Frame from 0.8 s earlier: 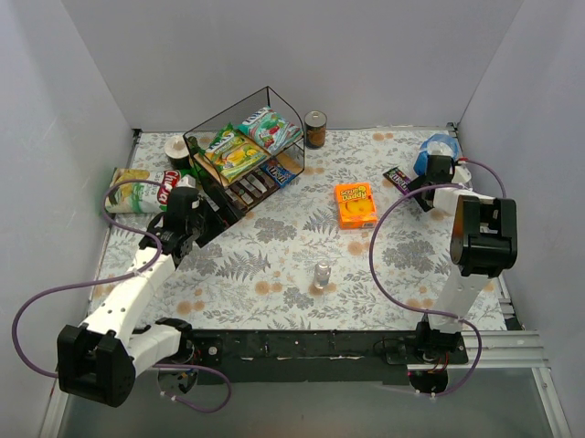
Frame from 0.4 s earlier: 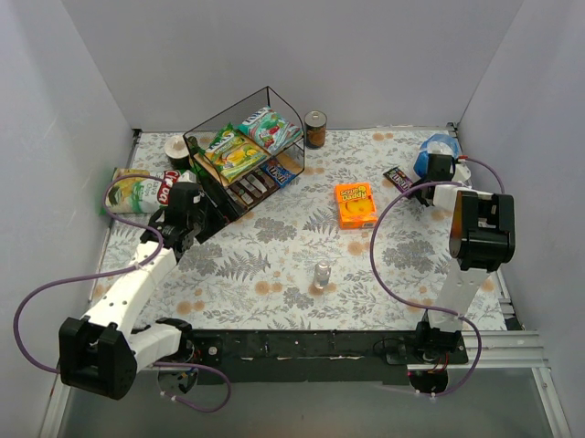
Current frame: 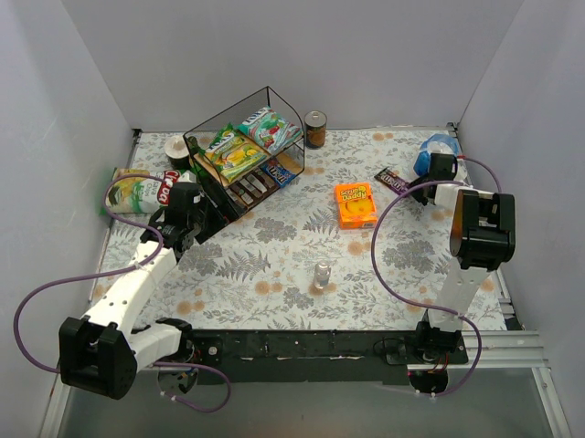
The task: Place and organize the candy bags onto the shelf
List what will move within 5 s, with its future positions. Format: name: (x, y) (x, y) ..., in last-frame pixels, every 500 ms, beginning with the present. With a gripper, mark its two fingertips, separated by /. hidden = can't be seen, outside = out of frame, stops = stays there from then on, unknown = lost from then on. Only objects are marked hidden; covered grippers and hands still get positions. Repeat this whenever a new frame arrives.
purple and brown M&M's candy bag: (393, 182) (385, 175) (362, 166) (322, 159) (299, 163) (288, 161) (295, 173) (300, 205) (301, 218) stops
robot's left gripper: (218, 228)/(243, 210) (218, 227)/(243, 209) (216, 227)/(241, 209) (215, 229)/(240, 211) (210, 229)/(235, 210) stops
robot's right gripper: (410, 191)/(410, 191) (395, 168)/(395, 168) (376, 149)/(376, 149) (329, 150)/(329, 150) (300, 150)/(300, 150) (296, 145)/(296, 145) (303, 161)/(303, 161) (318, 200)/(318, 200) (319, 223)/(328, 230) (312, 221)/(320, 225) (312, 223)/(312, 223)

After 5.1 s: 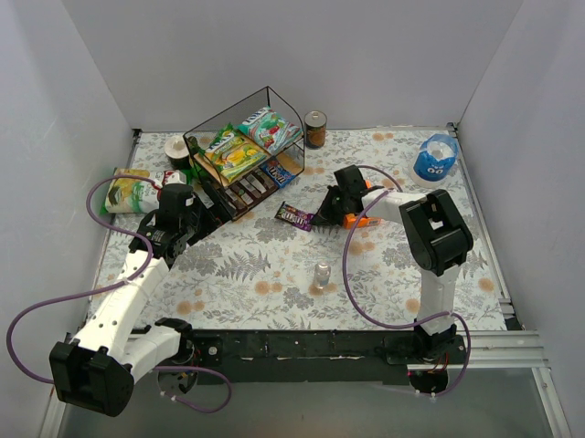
purple and brown M&M's candy bag: (295, 216) (289, 205) (287, 178) (284, 157) (286, 153) (287, 158) (287, 162) stops
robot's left gripper: (208, 228)/(234, 210) (208, 228)/(234, 210) (206, 228)/(232, 210) (205, 228)/(231, 210) (204, 228)/(231, 210) (204, 230)/(230, 212) (203, 229)/(230, 211) (202, 229)/(229, 211) (202, 229)/(229, 211) (200, 229)/(227, 210) (187, 223)/(215, 204)
robot's right gripper: (311, 223)/(311, 223) (302, 204)/(302, 204) (300, 168)/(300, 168) (292, 157)/(292, 157) (297, 149)/(297, 149) (294, 155)/(294, 155) (294, 167)/(294, 167) (294, 168)/(296, 174) (297, 158)/(304, 170) (299, 156)/(313, 168) (366, 177)/(389, 186)

